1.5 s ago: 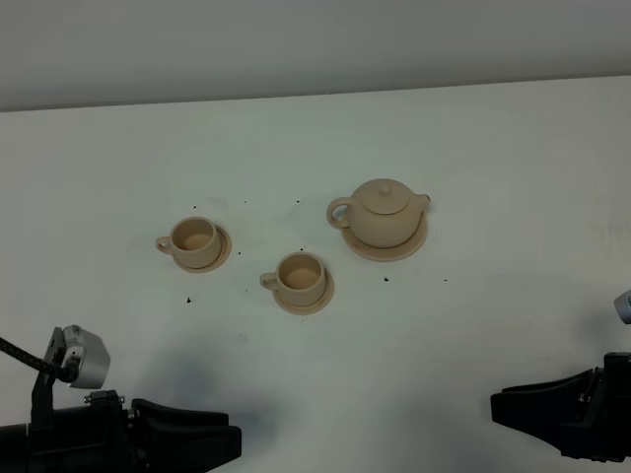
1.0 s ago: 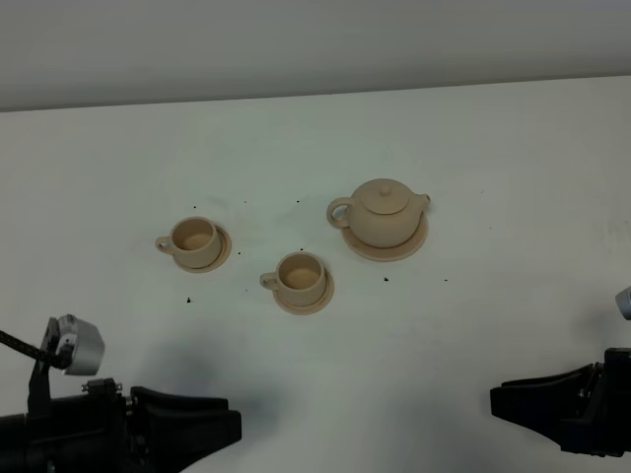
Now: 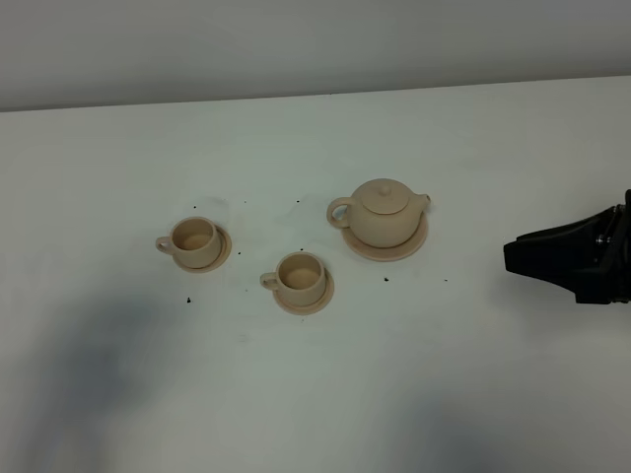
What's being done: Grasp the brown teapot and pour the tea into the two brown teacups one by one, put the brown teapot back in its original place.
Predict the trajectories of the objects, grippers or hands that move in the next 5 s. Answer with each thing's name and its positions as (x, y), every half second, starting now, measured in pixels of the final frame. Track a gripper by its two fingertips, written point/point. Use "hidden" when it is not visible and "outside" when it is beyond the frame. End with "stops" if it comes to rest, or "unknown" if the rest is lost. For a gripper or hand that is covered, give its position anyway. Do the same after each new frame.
right gripper: (505, 258)/(517, 247) (505, 257)/(517, 246) (505, 255)/(517, 244) (472, 233)/(480, 221) (417, 197)/(418, 184) (364, 163)/(358, 149) (345, 182)/(341, 161) (327, 201)/(323, 172) (325, 224)/(322, 194) (324, 236)/(321, 207) (325, 240)/(323, 211)

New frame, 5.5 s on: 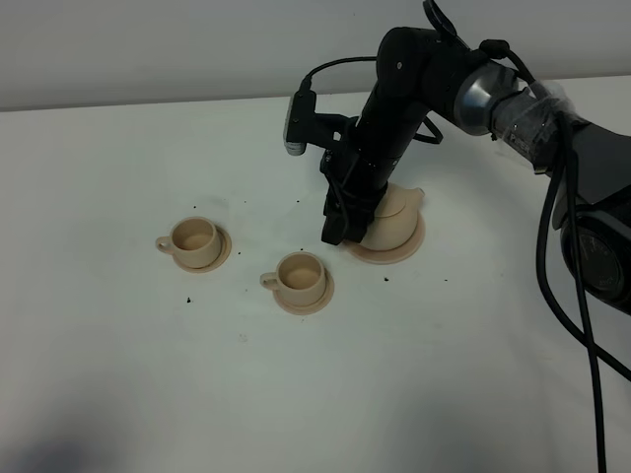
brown teapot: (380, 215) (380, 216) (380, 216) (379, 218) (379, 219) (382, 221) (386, 224) stops
right gripper: (328, 242)/(327, 214) (330, 245)/(327, 218) (332, 248)/(326, 221) (334, 254)/(327, 229) (338, 263)/(330, 238) (355, 274)/(346, 250) (373, 284)/(361, 262) (379, 285)/(366, 264) (373, 273)/(368, 253) (379, 252)/(397, 240) (388, 253)/(409, 244)

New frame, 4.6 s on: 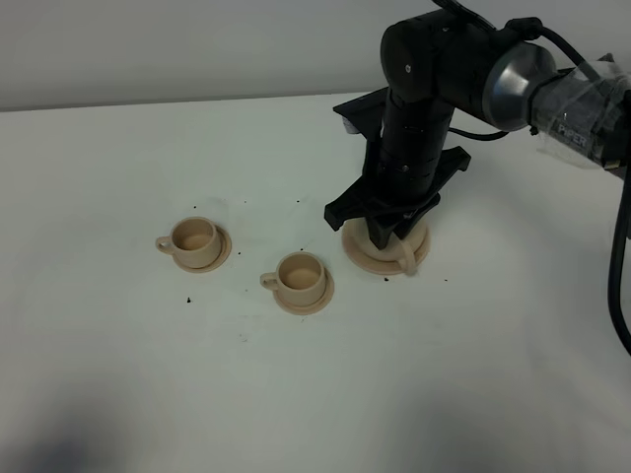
brown teapot: (388, 227) (388, 227) (388, 227) (389, 226) (389, 224) (389, 221) (390, 212) (381, 198) (337, 194) (282, 194) (257, 202)
right gripper: (381, 247)/(402, 237) (390, 254)/(411, 245) (399, 261)/(420, 253) (404, 261)/(421, 255) (406, 258)/(420, 254) (409, 252)/(423, 247) (415, 238)/(428, 233) (410, 224)/(422, 218) (374, 218)/(383, 209) (320, 216)/(329, 207) (298, 220)/(305, 209)

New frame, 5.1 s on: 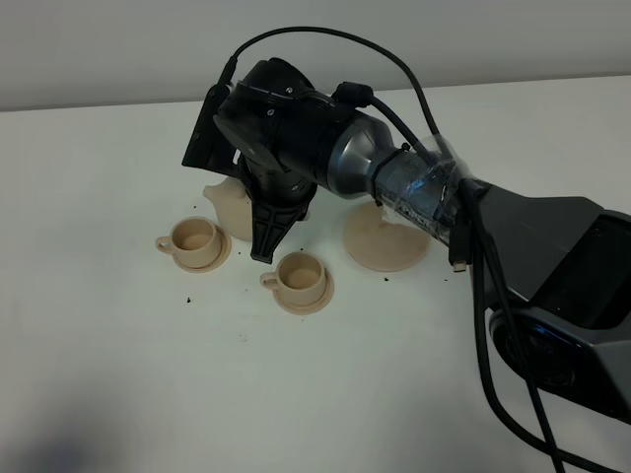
right gripper: (296, 221)/(302, 210) (295, 223)/(299, 212) (294, 220)/(297, 209) (294, 210)/(294, 199) (292, 201)/(291, 191) (289, 195)/(287, 185) (288, 191)/(285, 181) (286, 185)/(282, 176) (285, 180)/(280, 172) stops

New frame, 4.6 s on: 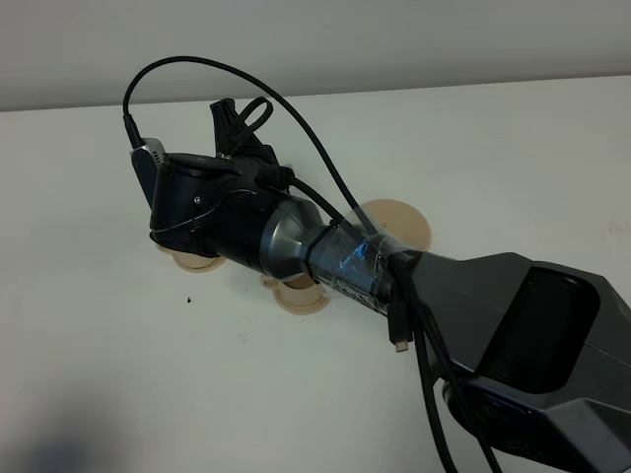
brown teapot: (246, 197) (247, 196) (247, 194) (248, 193) (248, 193) (249, 193) (248, 198) (251, 201) (257, 200) (270, 202) (309, 213)
right gripper: (285, 178)/(280, 169) (285, 176)/(279, 167) (284, 173)/(279, 165) (284, 171)/(278, 163) (285, 171)/(279, 162) (286, 171)/(280, 162) (287, 180)/(283, 171) (292, 193)/(291, 184) (298, 205)/(302, 195) (312, 217)/(319, 207) (355, 230)/(362, 219)

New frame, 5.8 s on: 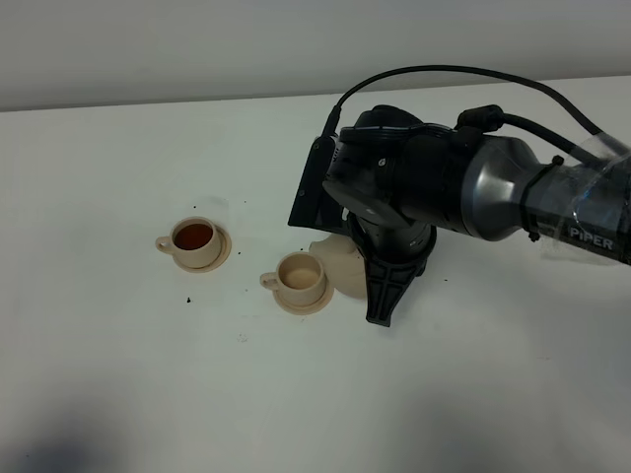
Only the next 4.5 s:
brown teapot: (362, 261) (359, 255) (358, 252) (358, 245) (355, 245) (354, 243) (355, 238) (356, 234) (356, 231) (356, 229)
right gripper: (410, 270)/(414, 258) (407, 257)/(409, 245) (407, 246)/(406, 235) (405, 232)/(403, 222) (402, 229)/(399, 219) (398, 222)/(394, 212) (398, 213)/(393, 204) (398, 208)/(392, 199) (397, 204)/(390, 195) (396, 200)/(389, 193)

